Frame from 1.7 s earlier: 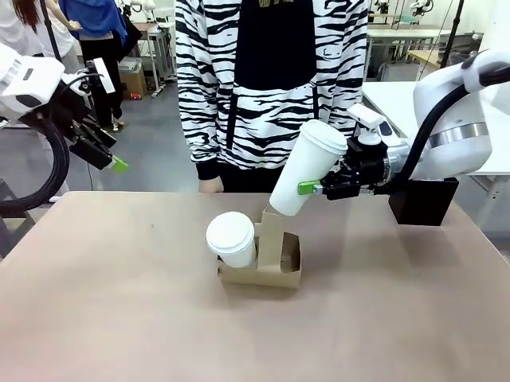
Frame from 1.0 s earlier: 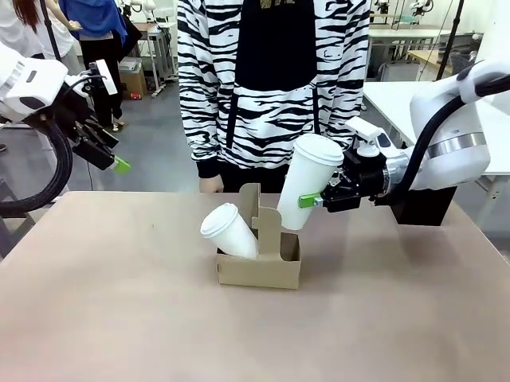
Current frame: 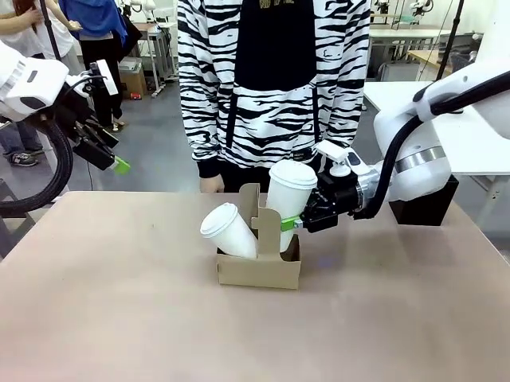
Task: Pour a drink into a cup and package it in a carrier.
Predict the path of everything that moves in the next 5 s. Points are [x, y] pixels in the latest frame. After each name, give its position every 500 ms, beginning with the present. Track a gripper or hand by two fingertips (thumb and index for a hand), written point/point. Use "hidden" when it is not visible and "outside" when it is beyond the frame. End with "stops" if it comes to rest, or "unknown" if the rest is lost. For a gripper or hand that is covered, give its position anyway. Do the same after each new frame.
white lidded paper cup: [288, 205] [288, 216] [287, 227] [283, 237] stops
hand on the left: [222, 192]/[216, 198] [221, 192]/[215, 198] [221, 192]/[214, 198] [220, 192]/[214, 198] [220, 192]/[214, 198] [220, 192]/[214, 198] [220, 192]/[214, 198] [220, 192]/[214, 198] [225, 190]/[220, 196] [242, 170]/[244, 181] [249, 174]/[248, 183]
hand on the right: outside outside outside outside [320, 191]/[327, 195] [320, 191]/[326, 195] [321, 191]/[327, 195] [319, 191]/[325, 195] [317, 191]/[322, 195] [314, 189]/[319, 194] [312, 184]/[312, 190]
robot's right gripper: [267, 208]/[281, 225] [268, 224]/[282, 240] [271, 234]/[284, 251] [271, 231]/[288, 251] [301, 237]/[316, 257] [373, 249]/[381, 264] [395, 245]/[396, 256] [411, 243]/[404, 252] stops

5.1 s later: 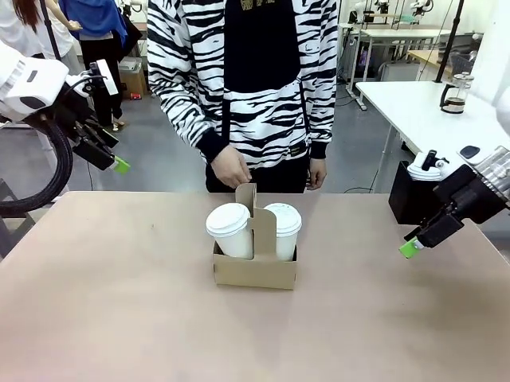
white lidded paper cup: [280, 237] [280, 237] [280, 237] [282, 236] [317, 160] [395, 112] [447, 103] [463, 101] stops
white lidded paper cup: [233, 237] [233, 237] [233, 237] [235, 235] [304, 163] [407, 113] [471, 104] [482, 102] stops
brown cardboard cup carrier: [255, 245] [255, 245] [255, 245] [256, 244] [310, 170] [400, 121] [458, 106] [471, 102] stops
hand on the left: [250, 177]/[247, 184] [245, 156]/[244, 166] [239, 136]/[241, 147] [262, 201]/[253, 213] [330, 127]/[323, 135] [421, 79]/[416, 87] [475, 71]/[473, 77] [492, 70]/[490, 76] [445, 102]/[441, 110] [389, 139]/[384, 145] [376, 150]/[371, 155]
hand on the right: [312, 183]/[310, 189] [311, 186]/[313, 191] [311, 189]/[316, 193] [300, 156]/[297, 162] outside outside outside outside outside outside outside

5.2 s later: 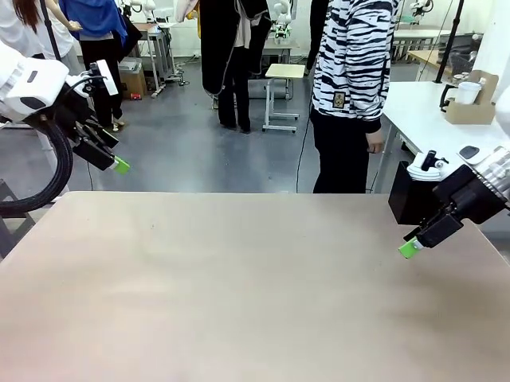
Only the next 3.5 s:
hand on the left: [381, 148]/[376, 153] [374, 152]/[369, 158] [394, 137]/[386, 142] [478, 63]/[477, 69] [488, 65]/[496, 67] [390, 126]/[388, 129] [356, 166]/[350, 171] [362, 167]/[356, 172]

